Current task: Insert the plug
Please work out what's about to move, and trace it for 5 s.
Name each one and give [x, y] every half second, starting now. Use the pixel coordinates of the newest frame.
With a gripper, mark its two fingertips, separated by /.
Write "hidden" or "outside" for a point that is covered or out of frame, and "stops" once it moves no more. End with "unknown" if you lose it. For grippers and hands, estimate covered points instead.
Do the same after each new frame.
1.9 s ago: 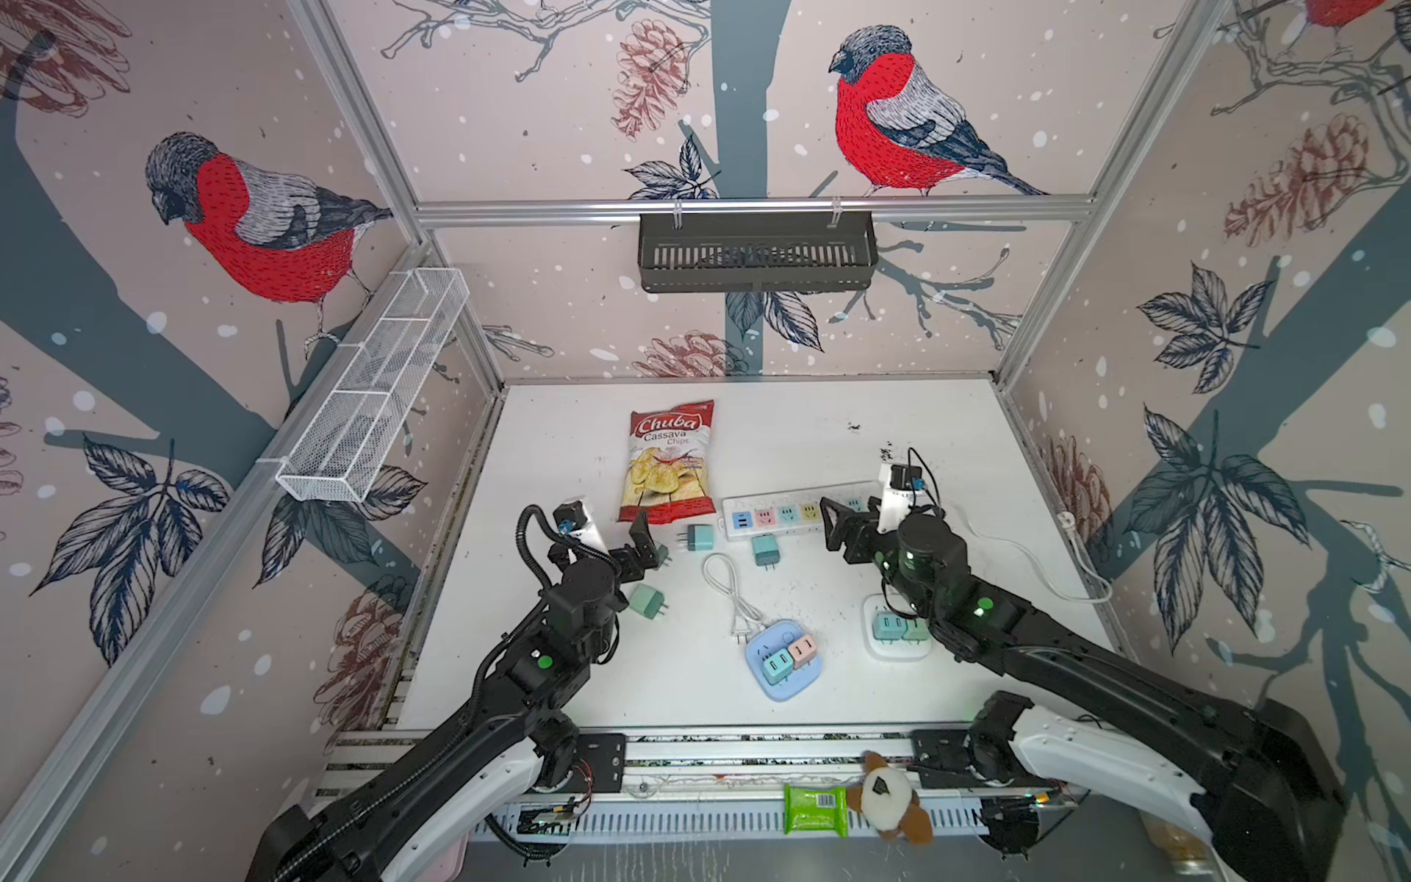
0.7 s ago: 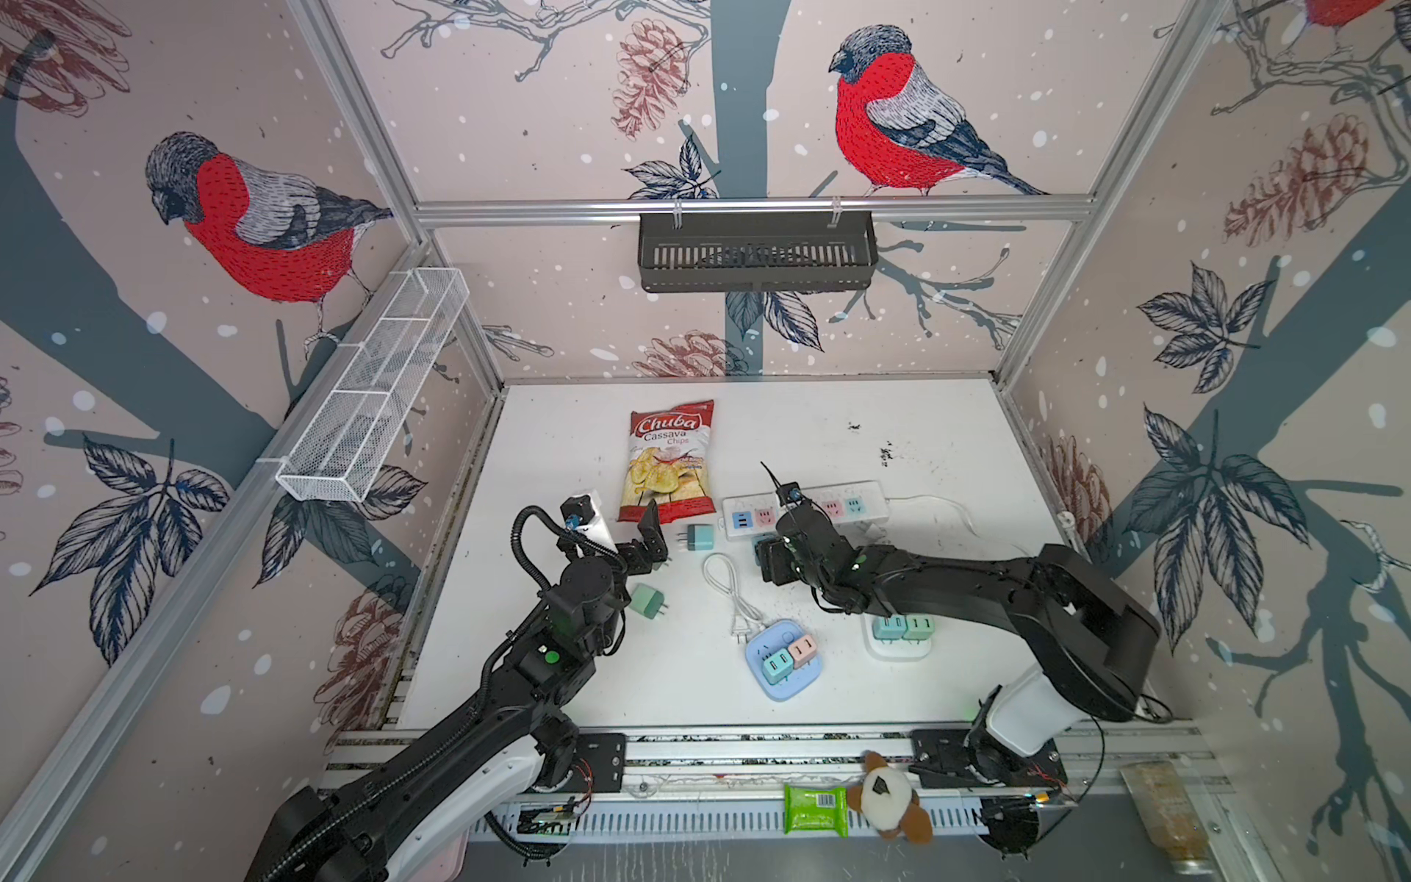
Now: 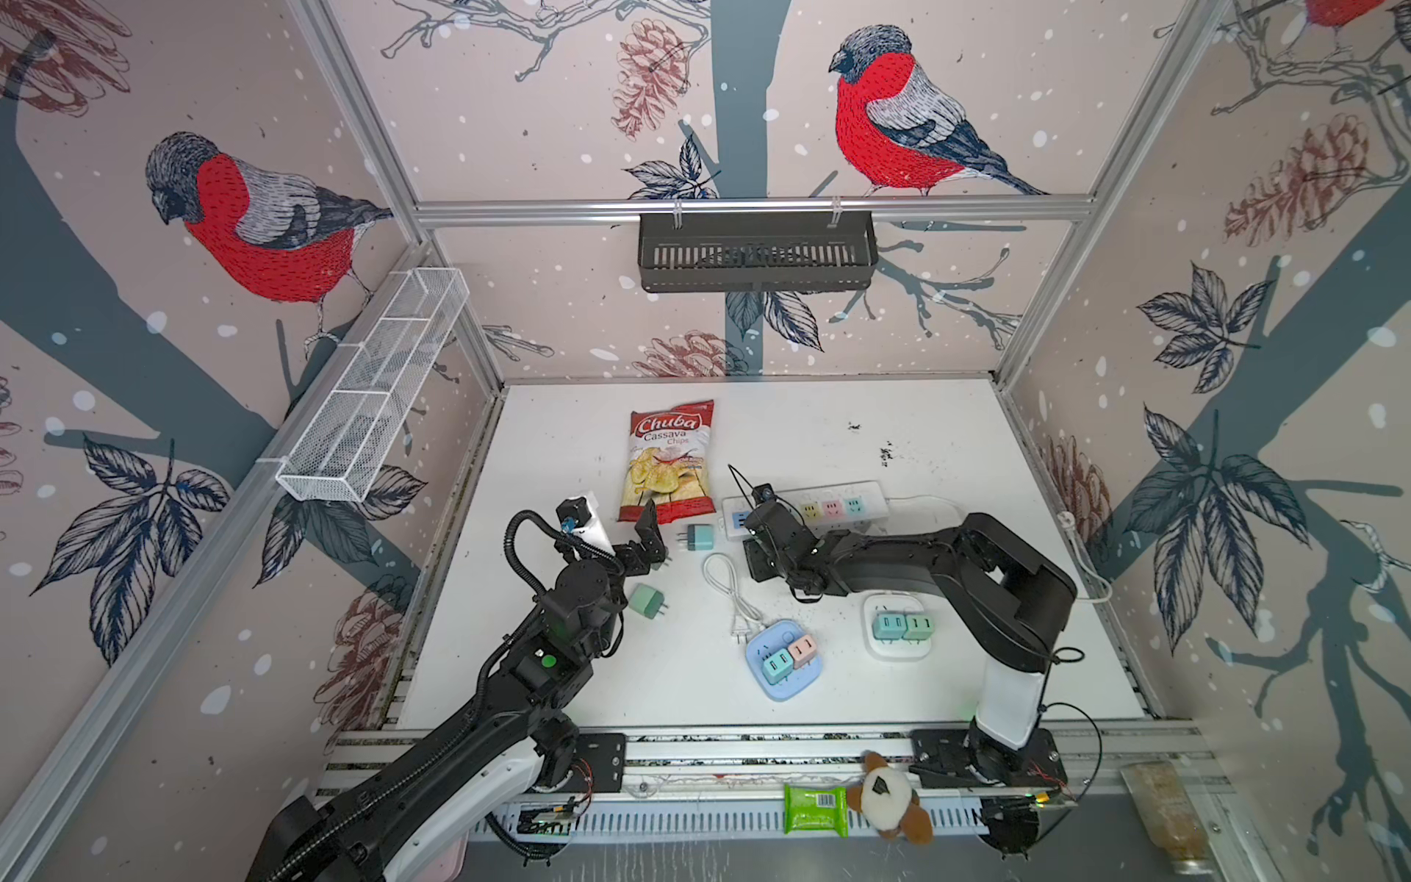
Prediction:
teal plug: hidden hidden hidden [804, 569] [807, 575] [807, 572] [806, 564] [799, 564] [793, 564] [768, 553] [710, 526]
left gripper: [591, 501]/[650, 498] [597, 501]/[659, 501] [631, 492]/[690, 509] [690, 498]/[741, 531] [728, 511]/[767, 551] [753, 519]/[784, 562] [770, 527]/[795, 570] [783, 539]/[801, 574] [791, 551]/[801, 575] [772, 544]/[781, 563] [703, 515]/[722, 528]
right gripper: [754, 578]/[750, 542] [758, 576]/[754, 545] [774, 562]/[780, 547] [787, 566]/[813, 555] [788, 576]/[814, 556] [790, 579]/[810, 552] [791, 577]/[803, 542] [787, 583]/[795, 547] [781, 586]/[796, 544] [773, 587]/[815, 528] [813, 554]/[873, 515]

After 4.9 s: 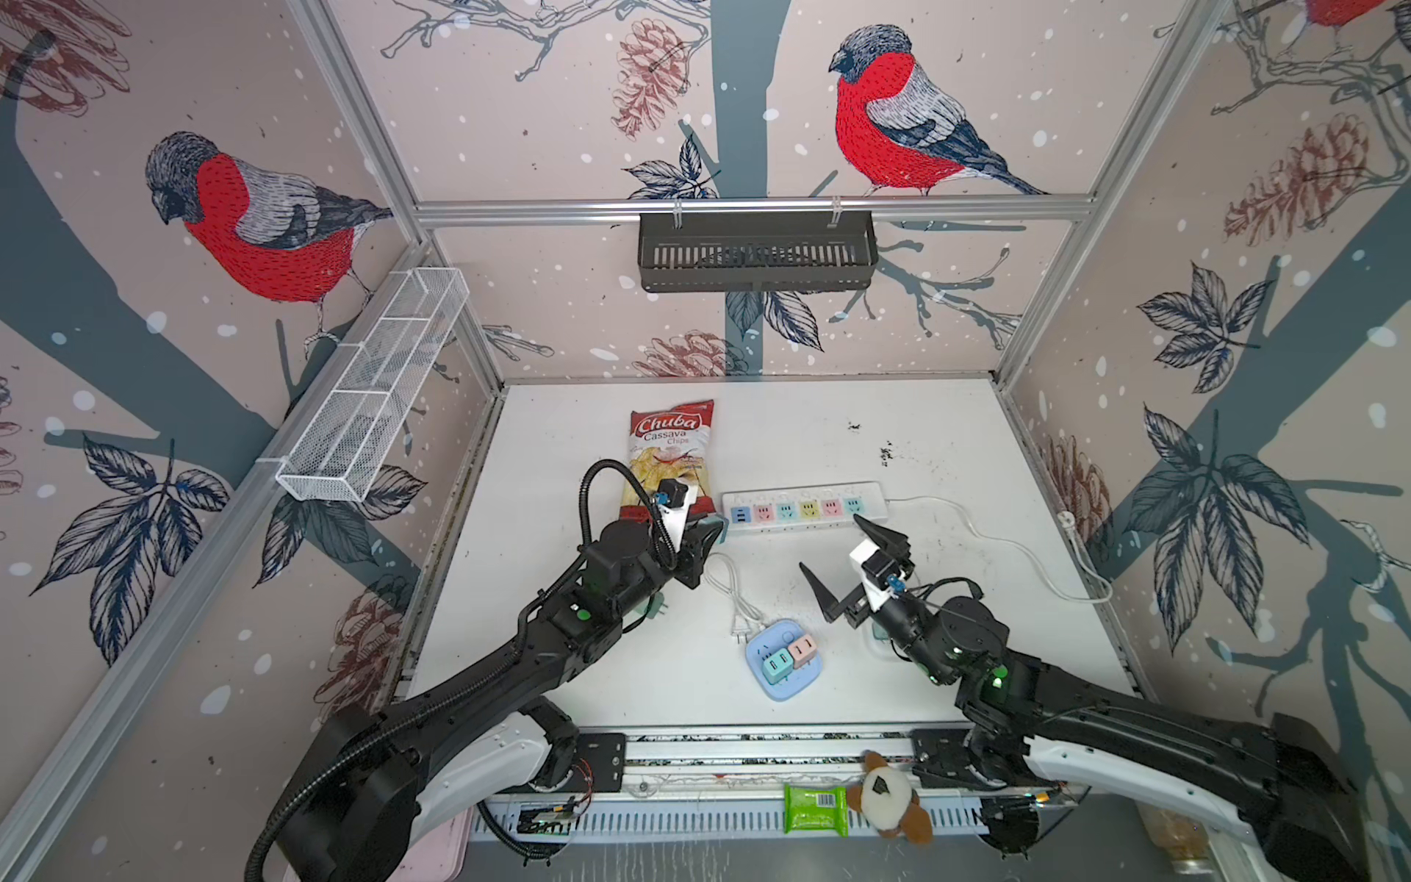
teal plug: [710, 527] [712, 523] [743, 461] hidden hidden hidden hidden hidden hidden hidden hidden
left gripper: [703, 516]/[721, 529] [703, 512]/[725, 525] [734, 445]/[756, 461] [791, 450]/[806, 460] [828, 474]/[842, 480] [836, 494]/[852, 498] [840, 505]/[858, 507] [843, 503]/[861, 505] stops
right gripper: [798, 562]/[855, 516] [875, 520]/[941, 512] [911, 512]/[977, 509] [920, 509]/[990, 509] [942, 507]/[1017, 516] stops

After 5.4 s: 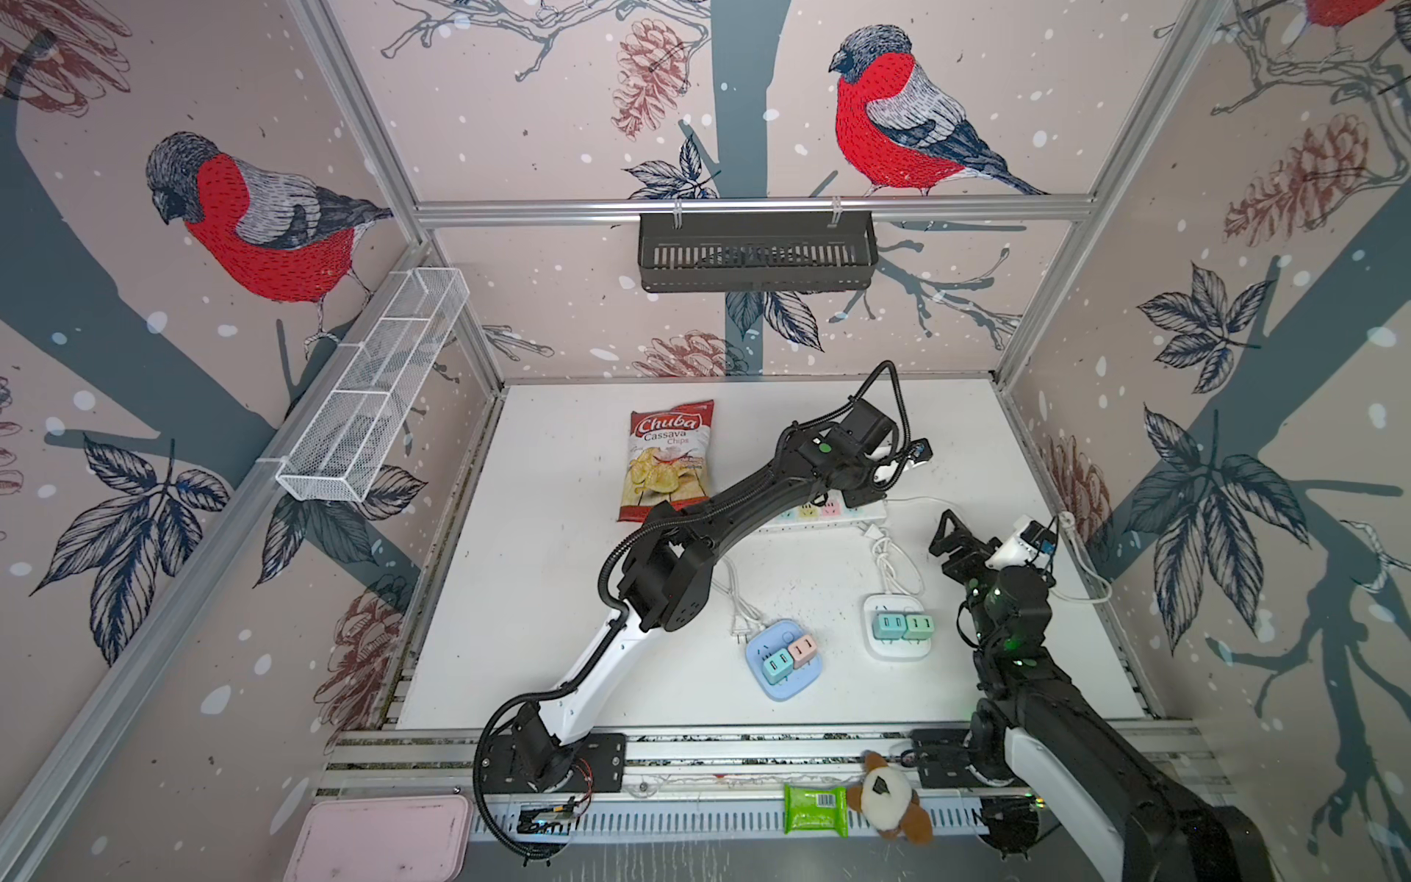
long white power strip: [805, 509] [805, 509] [805, 509] [805, 509] [788, 520] [771, 527] stops
left gripper: [858, 498]/[878, 498] [854, 503]/[874, 503] [851, 508]/[871, 508] [852, 510]/[872, 510] [837, 517]/[859, 514] [816, 518]/[843, 514] [790, 511]/[824, 509] [725, 495]/[766, 495] [660, 480]/[708, 481] [593, 474]/[648, 474] [545, 478]/[609, 485]
right gripper: [946, 509]/[1023, 520] [946, 509]/[1023, 520] [946, 509]/[1023, 520] [946, 509]/[1023, 520] [946, 509]/[1023, 520] [929, 508]/[1002, 515] [907, 506]/[976, 506] [911, 501]/[981, 503] [916, 496]/[987, 499] [913, 492]/[985, 496] [809, 578]/[796, 531]

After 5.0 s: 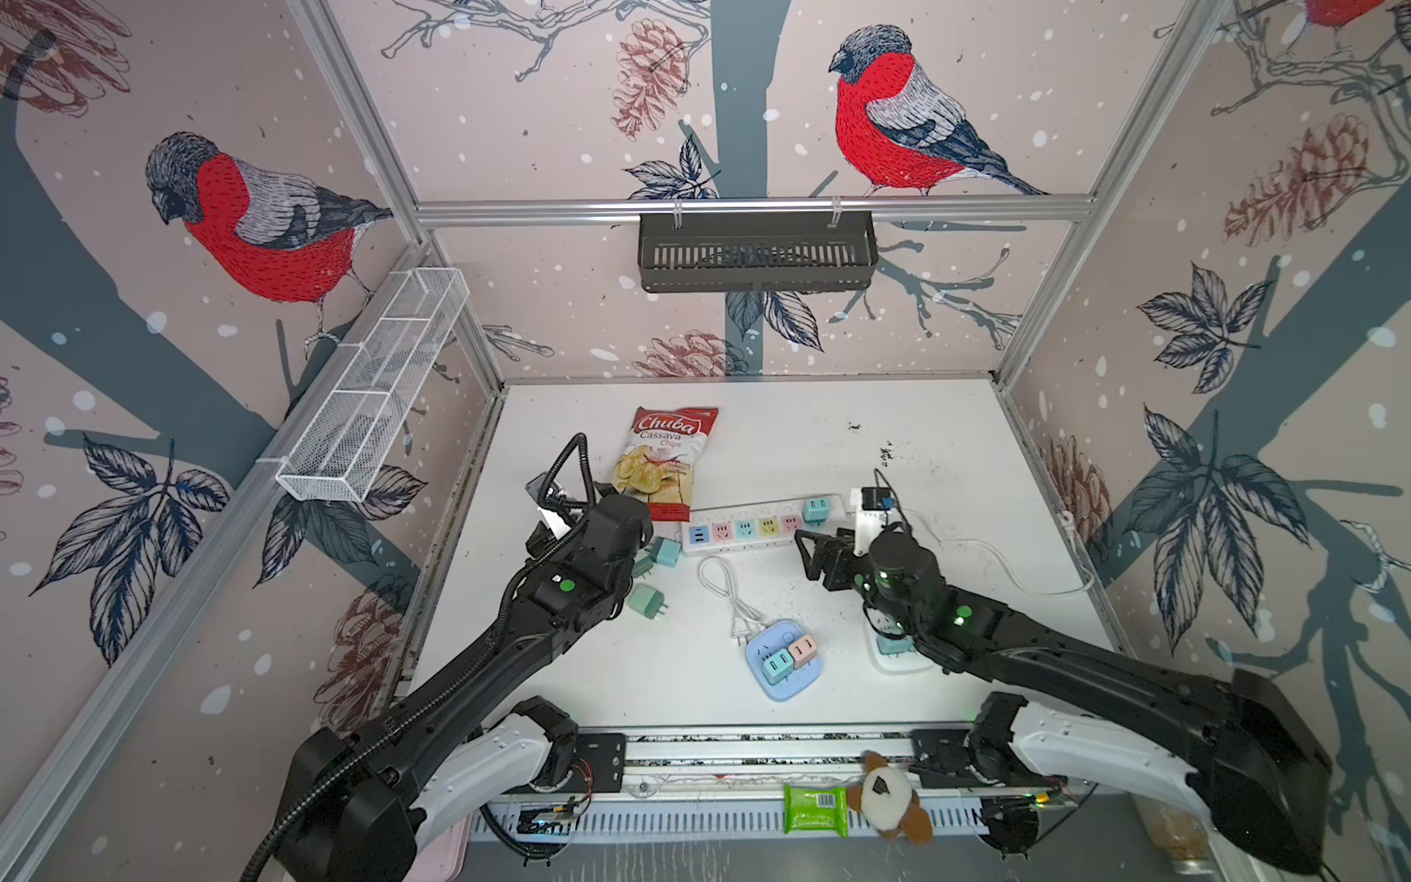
teal plug: [666, 551] [666, 551] [666, 551] hidden hidden hidden hidden [692, 635] [692, 631] [690, 626] hidden
left gripper: [545, 478]/[609, 485] [538, 485]/[604, 493] [521, 498]/[586, 499] [504, 514]/[567, 503] stops
right gripper: [809, 578]/[796, 531] [738, 597]/[730, 552] [689, 600]/[681, 555] [661, 576]/[664, 543] [651, 573]/[661, 548] [658, 603]/[666, 577] [676, 641]/[684, 617] [688, 646]/[703, 624] [686, 648]/[701, 626] [688, 648]/[697, 617] [670, 642]/[664, 611]

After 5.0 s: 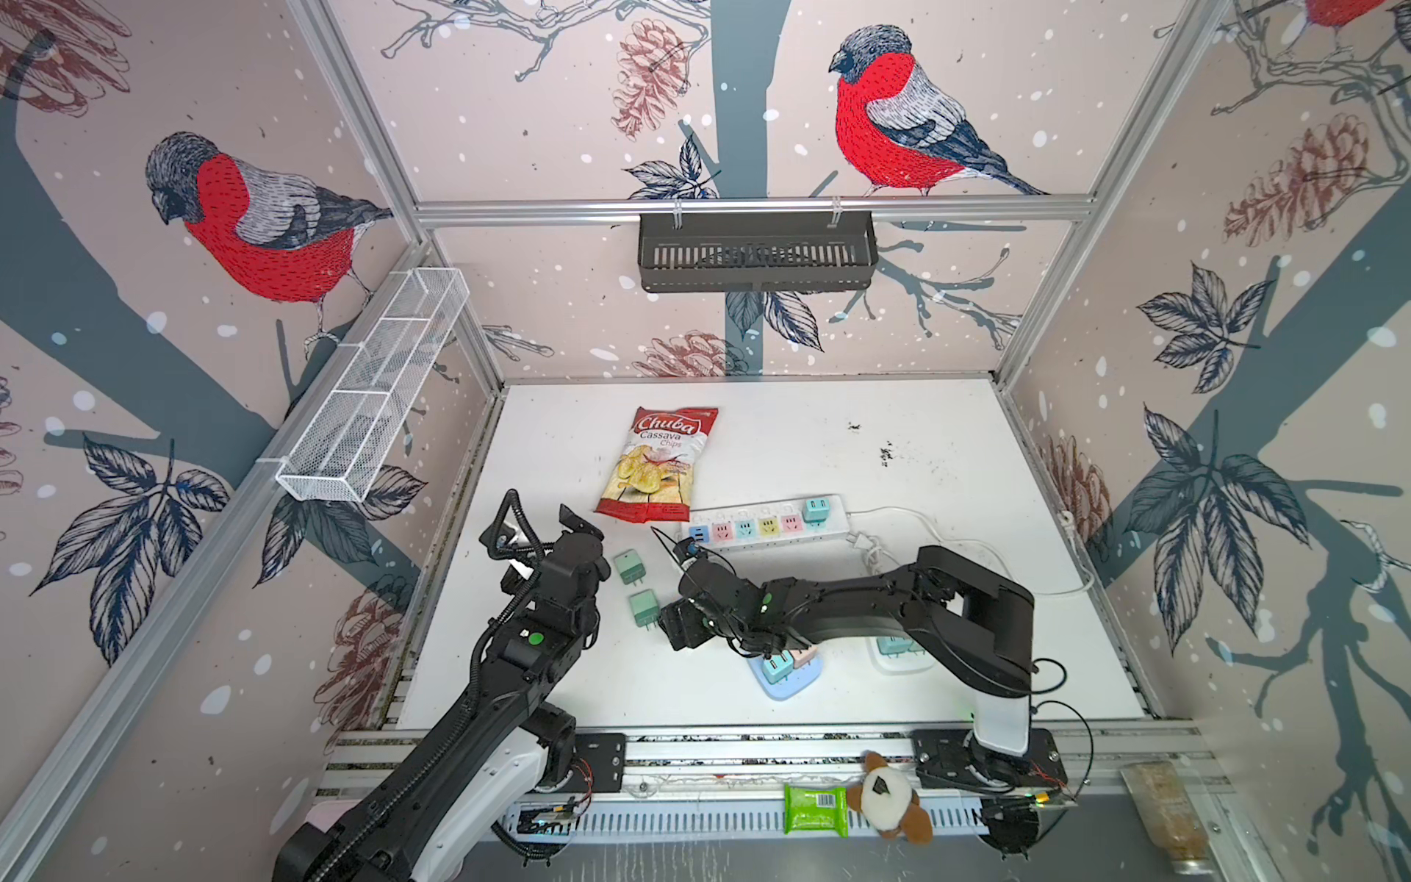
teal plug: hidden hidden hidden hidden hidden hidden [815, 544] [852, 557] [855, 563] [841, 572] [829, 578]
left gripper: [498, 523]/[562, 505] [498, 523]/[562, 505] [498, 523]/[562, 505] [500, 519]/[565, 503] [510, 512]/[576, 501] [532, 501]/[597, 497] [611, 491]/[666, 500] [715, 514]/[752, 544] [780, 544]/[808, 587] [809, 553]/[833, 595] [818, 559]/[838, 591]
right gripper: [670, 642]/[664, 611] [677, 647]/[672, 614] [677, 653]/[675, 622] [677, 655]/[678, 626] [683, 646]/[689, 619] [709, 618]/[723, 594] [801, 554]/[830, 540] [837, 569]/[869, 552] [839, 576]/[872, 556] [829, 591]/[857, 564] [820, 602]/[843, 572]

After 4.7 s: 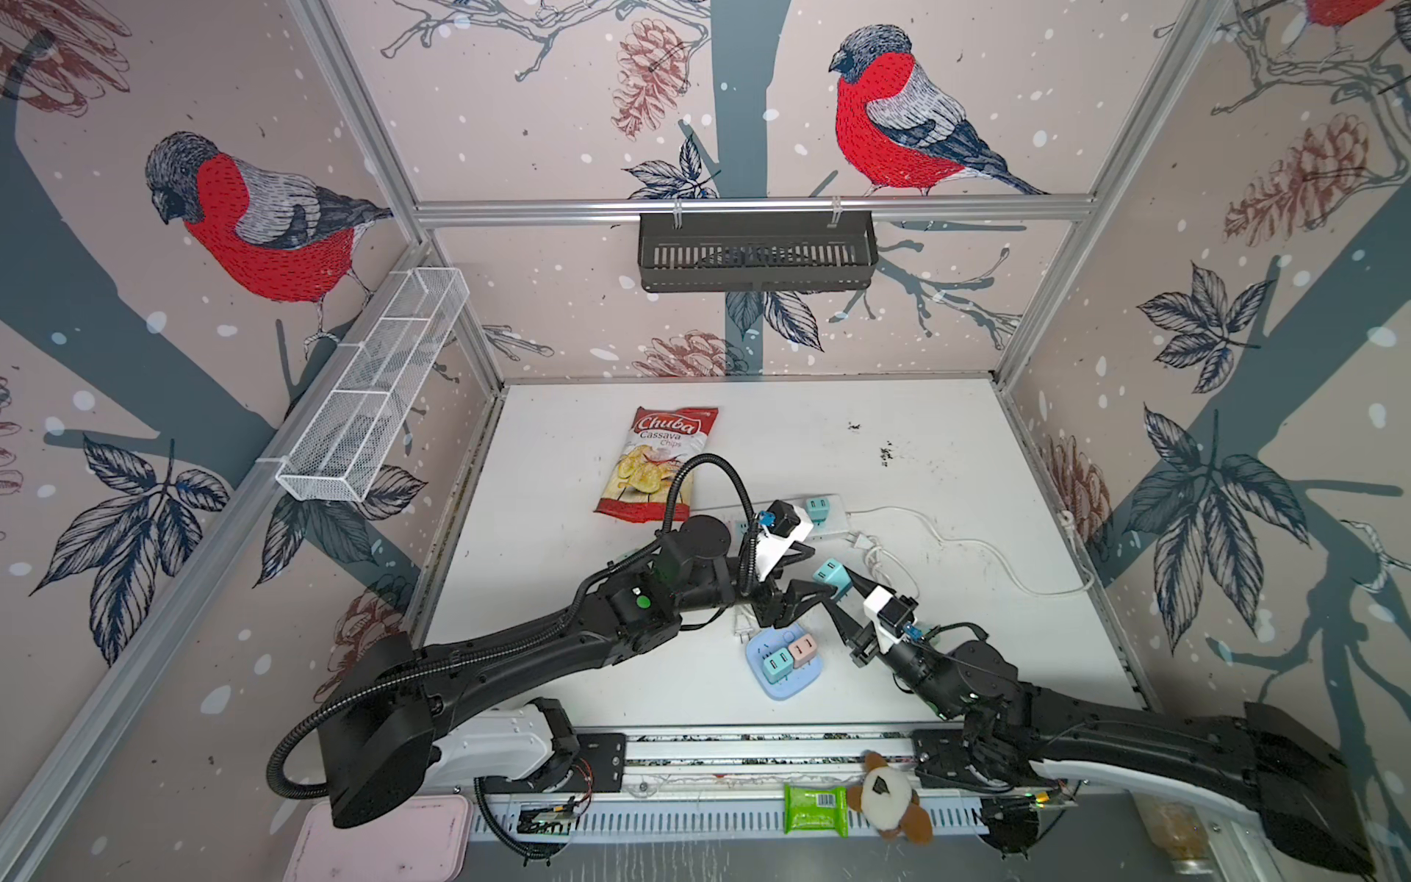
teal plug: [831, 578] [827, 578] [812, 567] [744, 536] [755, 513] hidden [790, 510] stops
left gripper: [814, 551]/[836, 591] [820, 564]/[840, 591] [809, 557]/[824, 578] [736, 525]/[755, 543] [748, 502]/[766, 518] [778, 501]/[792, 514] [790, 499]/[799, 515] stops
right gripper: [822, 600]/[847, 569] [818, 604]/[840, 573] [796, 597]/[840, 548] [828, 549]/[885, 524] [862, 520]/[923, 510] [889, 514]/[955, 509] [902, 517]/[969, 515] stops

